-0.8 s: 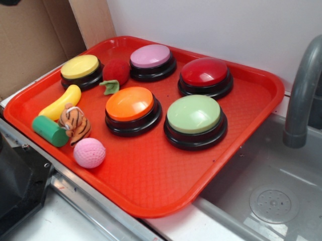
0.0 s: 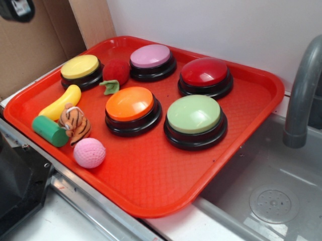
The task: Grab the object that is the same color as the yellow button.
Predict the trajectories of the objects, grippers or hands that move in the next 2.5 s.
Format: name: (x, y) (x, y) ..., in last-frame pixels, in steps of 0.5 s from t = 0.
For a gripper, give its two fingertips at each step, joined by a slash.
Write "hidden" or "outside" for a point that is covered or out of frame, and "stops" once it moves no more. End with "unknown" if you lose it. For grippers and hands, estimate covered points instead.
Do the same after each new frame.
yellow toy banana: (61, 104) (61, 104) (61, 104) (61, 105) (56, 104) (52, 56)
robot's right gripper: outside/(23, 25) (16, 60)/(45, 62) (43, 104)/(74, 107) (57, 112)/(85, 115) (61, 109)/(80, 111) (57, 52)/(77, 52)

